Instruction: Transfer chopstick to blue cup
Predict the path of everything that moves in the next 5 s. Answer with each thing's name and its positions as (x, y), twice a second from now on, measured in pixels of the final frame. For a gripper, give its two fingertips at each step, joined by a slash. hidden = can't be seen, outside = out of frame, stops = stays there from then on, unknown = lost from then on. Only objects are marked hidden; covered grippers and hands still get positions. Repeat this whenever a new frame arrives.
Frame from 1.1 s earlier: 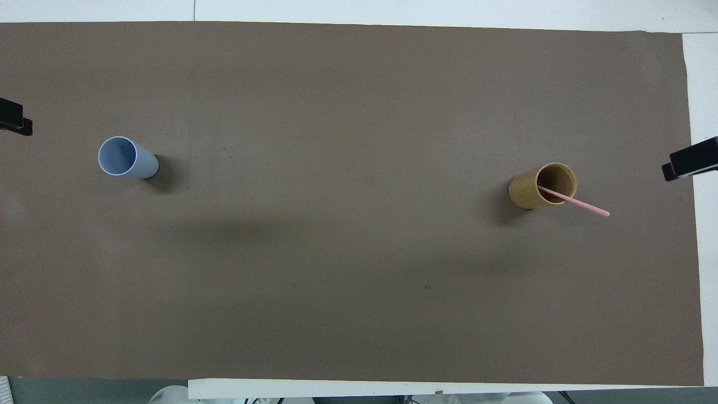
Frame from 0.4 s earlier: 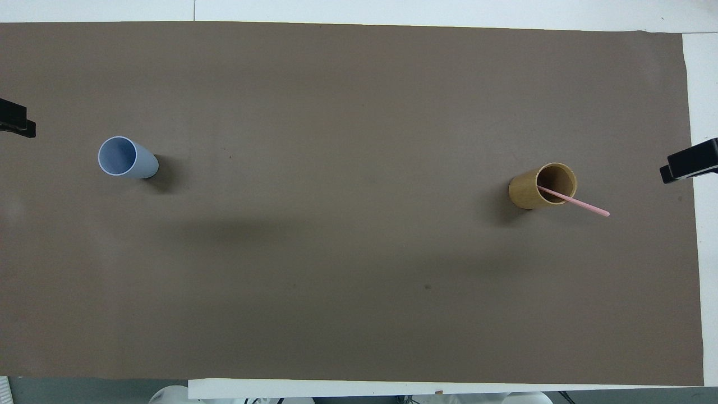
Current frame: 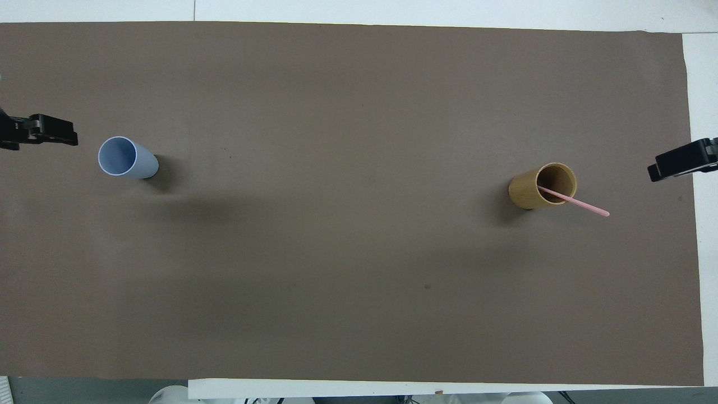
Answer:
blue cup: (128, 157) (128, 157) (166, 156) (249, 167) (306, 192) (309, 196) (309, 192) hidden (309, 192) stops
pink chopstick: (569, 199) (569, 199) (569, 199) (569, 199) (573, 197) (548, 189) (466, 173) hidden hidden hidden (296, 187)
robot's left gripper: (70, 138)/(14, 143) (108, 153)/(67, 159) (113, 156)/(110, 156) (244, 172)/(242, 173) (297, 188)/(278, 193) (246, 149)/(196, 166) (43, 146)/outside (39, 168)/outside stops
robot's right gripper: (715, 160)/(652, 172) (632, 170)/(590, 193) (595, 197)/(566, 215) (587, 205)/(567, 218) (581, 211)/(578, 213) (635, 202)/(632, 205) (503, 189)/(498, 190) (315, 220)/(310, 220) (325, 226)/(320, 226) (324, 237)/(317, 237) (381, 178)/(334, 178)

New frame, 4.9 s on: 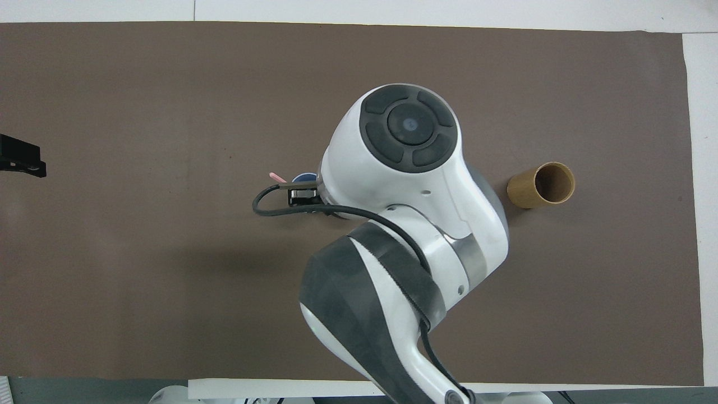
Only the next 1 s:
pink chopstick: (296, 190) (296, 174) (296, 174)
robot's right gripper: (356, 201)/(315, 202) (611, 121)/(551, 119) outside/(673, 156)

